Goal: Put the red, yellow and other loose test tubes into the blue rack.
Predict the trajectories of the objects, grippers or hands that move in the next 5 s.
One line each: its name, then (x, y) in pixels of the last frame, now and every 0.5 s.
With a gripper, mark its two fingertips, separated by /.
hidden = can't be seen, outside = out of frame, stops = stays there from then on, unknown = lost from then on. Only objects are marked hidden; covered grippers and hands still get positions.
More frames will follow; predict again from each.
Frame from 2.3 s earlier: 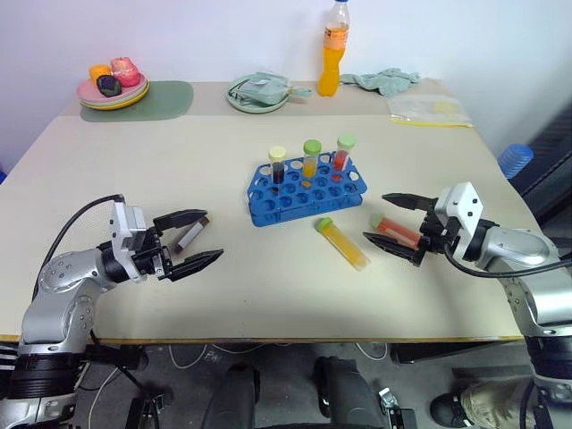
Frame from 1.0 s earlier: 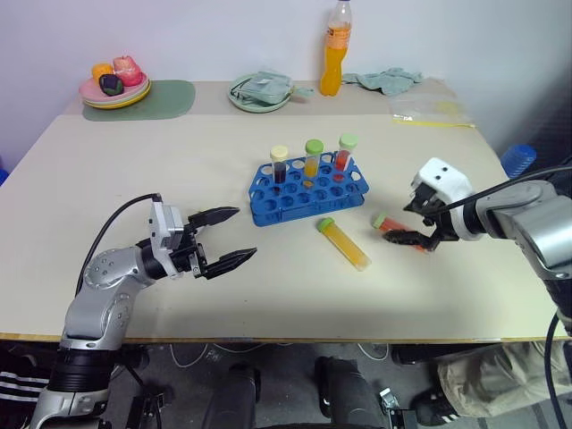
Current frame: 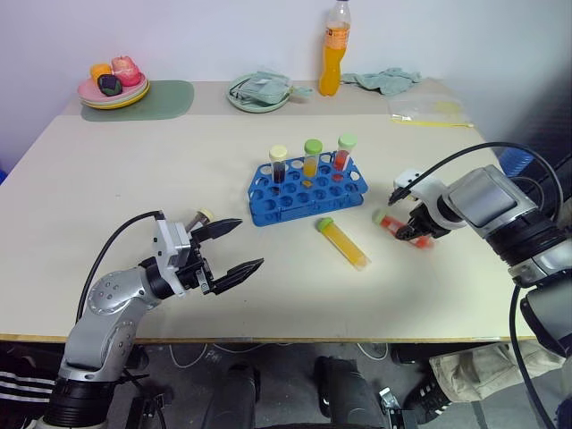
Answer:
red test tube with green cap: (404, 231) (387, 189) (362, 154) (350, 163) (349, 162) (347, 162) (347, 168) (351, 178) stops
left gripper: (242, 221)/(264, 259) (239, 214)/(260, 252) (236, 205)/(257, 244) (235, 206)/(256, 245) (234, 205)/(255, 244) (233, 204)/(255, 242) (232, 203)/(254, 241) (229, 202)/(251, 240) (228, 204)/(249, 243) (226, 207)/(246, 246) (231, 210)/(252, 248)
right gripper: (408, 222)/(395, 236) (392, 187)/(376, 194) (370, 153)/(349, 156) (358, 160)/(340, 163) (356, 158)/(338, 161) (354, 158)/(336, 161) (357, 158)/(331, 163) (362, 158)/(331, 172) (349, 186)/(321, 207) (341, 214)/(316, 238) (355, 230)/(332, 253)

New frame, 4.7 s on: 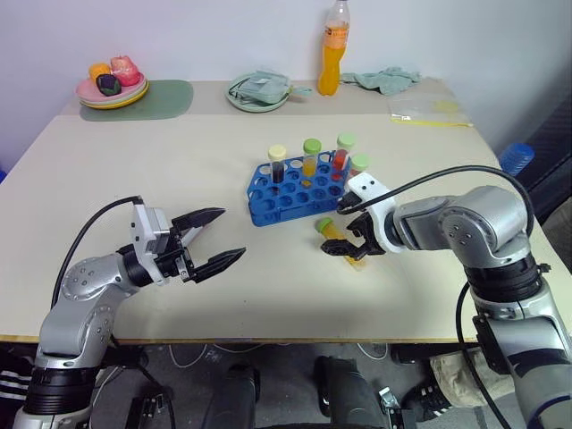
yellow test tube with green cap: (342, 244) (342, 244) (342, 244) (330, 215) (318, 186) (312, 165) (310, 166) (308, 166) (317, 168) (315, 174) (313, 185)
left gripper: (225, 210)/(246, 248) (235, 210)/(256, 248) (239, 214)/(263, 252) (233, 209)/(257, 247) (228, 204)/(251, 242) (224, 200)/(247, 238) (222, 198)/(244, 237) (220, 196)/(242, 235) (216, 192)/(239, 231) (217, 192)/(239, 231) (210, 193)/(232, 230)
right gripper: (345, 225)/(321, 247) (362, 232)/(339, 256) (345, 231)/(324, 252) (335, 206)/(315, 220) (326, 181)/(306, 189) (322, 164)/(302, 165) (320, 164)/(301, 166) (318, 164)/(300, 167) (326, 168)/(306, 168) (323, 175)/(305, 175) (322, 179)/(293, 188)

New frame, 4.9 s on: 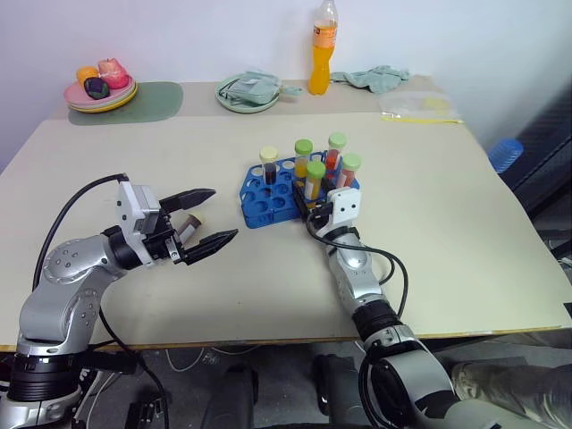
dark brown test tube with cream cap: (186, 236) (186, 236) (186, 236) (186, 236) (186, 236) (189, 233) (197, 194) (232, 179) (259, 180) (286, 182) (290, 181)
left gripper: (216, 191)/(239, 230) (183, 199)/(207, 231) (153, 201)/(180, 224) (168, 220)/(180, 225) (178, 234)/(186, 243) (185, 235)/(193, 242) (193, 195)/(202, 203) (230, 180)/(240, 190) (256, 180)/(267, 190) (283, 180)/(294, 191) (285, 179)/(299, 189)
right gripper: (324, 177)/(292, 181) (316, 188)/(294, 216) (295, 196)/(284, 244) (277, 199)/(265, 248) (275, 203)/(261, 250) (277, 205)/(262, 252) (283, 204)/(268, 251) (298, 201)/(281, 246) (310, 197)/(292, 240) (322, 192)/(303, 234) (326, 189)/(305, 230)

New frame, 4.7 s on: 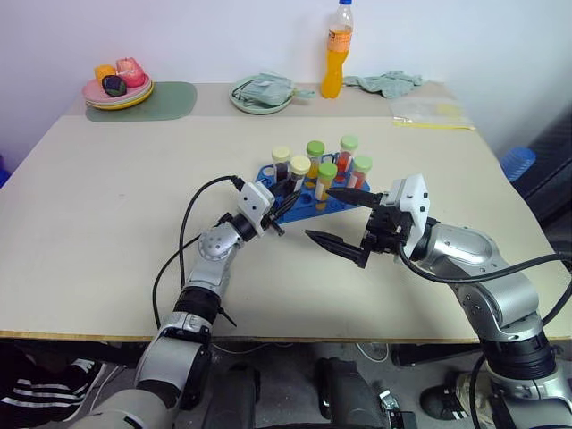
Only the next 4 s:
dark brown test tube with cream cap: (293, 182) (288, 181) (285, 179) (291, 178) (288, 181) (287, 181) (288, 187) (288, 194) (288, 194)
left gripper: (290, 179)/(301, 190) (282, 180)/(297, 188) (277, 180)/(296, 186) (285, 176)/(301, 185) (283, 178)/(298, 187) (282, 178)/(298, 187) (283, 184)/(298, 195) (267, 185)/(295, 209) (230, 187)/(257, 216)

